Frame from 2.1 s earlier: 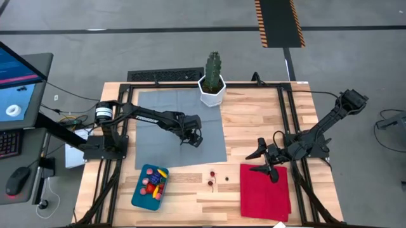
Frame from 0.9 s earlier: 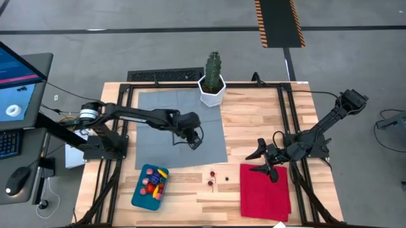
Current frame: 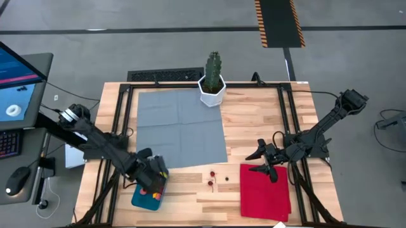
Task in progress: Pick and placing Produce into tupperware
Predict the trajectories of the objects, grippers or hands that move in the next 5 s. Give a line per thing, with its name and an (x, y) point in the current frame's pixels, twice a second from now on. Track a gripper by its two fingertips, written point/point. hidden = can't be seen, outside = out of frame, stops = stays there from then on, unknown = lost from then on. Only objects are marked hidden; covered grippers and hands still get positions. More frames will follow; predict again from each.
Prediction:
small dark berry: (227, 179) (227, 179) (227, 179) (227, 179) (227, 179) (227, 179) hidden hidden hidden hidden (178, 179)
robot's left gripper: (159, 171)/(159, 173) (155, 175)/(156, 179) (159, 167)/(162, 177) (175, 182)/(175, 194) (171, 162)/(166, 172) (163, 154)/(158, 165) (165, 151)/(161, 161) (165, 151)/(161, 161) (165, 149)/(162, 159) stops
robot's right gripper: (248, 169)/(246, 159) (248, 169)/(246, 159) (251, 167)/(247, 156) (234, 165)/(233, 154) (220, 167)/(220, 155) (225, 175)/(227, 166) (225, 181)/(228, 173) (226, 181)/(227, 176) (221, 181)/(222, 178) (196, 185)/(196, 181) (179, 181)/(179, 178)

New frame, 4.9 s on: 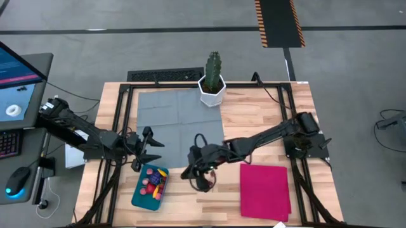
small dark berry: (181, 177) (166, 184) (159, 189) (159, 194) stops
robot's left gripper: (164, 146)/(162, 156) (161, 147)/(157, 157) (160, 150)/(155, 161) (160, 153)/(155, 163) (161, 153)/(156, 164) (164, 151)/(160, 161) (174, 154)/(173, 163) (192, 173)/(190, 182) (205, 178)/(203, 188) (209, 177)/(206, 186) (211, 177)/(209, 186)
robot's right gripper: (183, 179)/(183, 176) (166, 186)/(165, 182) (157, 188)/(157, 182) (162, 190)/(161, 178) (173, 186)/(171, 174) (209, 174)/(209, 160) (235, 176)/(239, 164) (243, 185)/(248, 175) (248, 197)/(252, 186) stops

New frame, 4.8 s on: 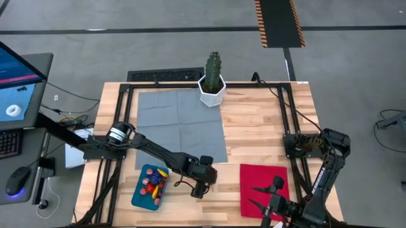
dark red cherry: hidden hidden hidden hidden hidden (200, 189) hidden hidden hidden hidden (152, 171)
robot's left gripper: (212, 177)/(209, 187) (212, 180)/(210, 186) (211, 181)/(210, 186) (210, 181)/(209, 185) (210, 182)/(210, 183) (199, 188)/(199, 189) (170, 178)/(170, 179) (149, 178)/(149, 179) (154, 180)/(154, 180) (150, 173)/(152, 179) (151, 170)/(154, 179)
robot's right gripper: (248, 198)/(251, 188) (248, 199)/(251, 188) (248, 199)/(251, 188) (247, 199)/(251, 188) (247, 199)/(251, 188) (246, 198)/(250, 187) (245, 199)/(249, 188) (243, 198)/(247, 187) (241, 196)/(245, 185) (238, 193)/(242, 183) (234, 185)/(239, 175)

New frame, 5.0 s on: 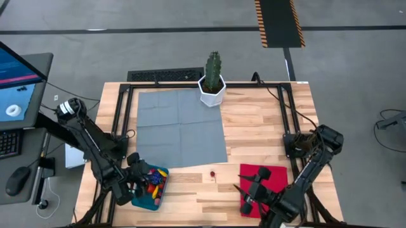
robot's left gripper: (151, 170)/(154, 179) (150, 154)/(153, 163) (160, 142)/(161, 150) (165, 137)/(167, 144) (166, 141)/(167, 149) (166, 142)/(167, 149) (166, 145)/(166, 152) (159, 153)/(160, 160) (157, 155)/(159, 161) (158, 154)/(160, 159) (159, 152)/(160, 158)
robot's right gripper: (234, 185)/(239, 175) (228, 179)/(234, 170) (226, 175)/(231, 166) (226, 178)/(232, 169) (210, 168)/(216, 159) (196, 166)/(200, 157) (193, 165)/(197, 156) (195, 165)/(197, 155) (193, 149)/(194, 141) (193, 160)/(193, 151) (205, 169)/(207, 160)

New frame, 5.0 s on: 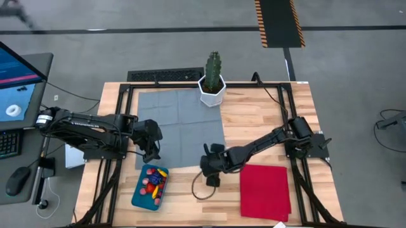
red cherry: hidden hidden hidden hidden hidden (187, 181) (170, 180) (160, 185) stops
robot's left gripper: (159, 152)/(160, 158) (159, 152)/(160, 159) (159, 152)/(160, 159) (159, 152)/(160, 159) (159, 151)/(160, 158) (159, 152)/(159, 159) (160, 148)/(160, 156) (159, 148)/(159, 156) (158, 148)/(158, 156) (162, 146)/(162, 154) (163, 144)/(162, 153)
robot's right gripper: (205, 169)/(207, 160) (209, 174)/(212, 165) (212, 177)/(215, 168) (214, 179)/(217, 169) (213, 175)/(215, 170) (195, 179)/(196, 174) (174, 181)/(173, 176) (161, 192)/(160, 186) (160, 181)/(158, 167) (171, 174)/(167, 159) (202, 151)/(200, 133)

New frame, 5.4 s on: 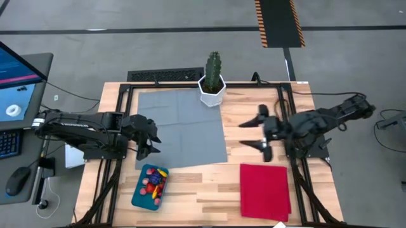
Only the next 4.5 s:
robot's left gripper: (161, 143)/(160, 151) (162, 141)/(161, 149) (156, 133)/(158, 141) (153, 137)/(155, 145) (154, 133)/(156, 141) (155, 133)/(157, 141) (158, 135)/(160, 142) (160, 134)/(162, 141) (160, 133)/(162, 141) (166, 135)/(167, 142)
robot's right gripper: (237, 144)/(236, 127) (253, 147)/(251, 132) (249, 150)/(248, 136) (243, 154)/(242, 140) (230, 144)/(235, 133) (228, 143)/(232, 134) (226, 133)/(231, 123) (251, 150)/(248, 136) (253, 157)/(250, 143) (253, 159)/(250, 146)

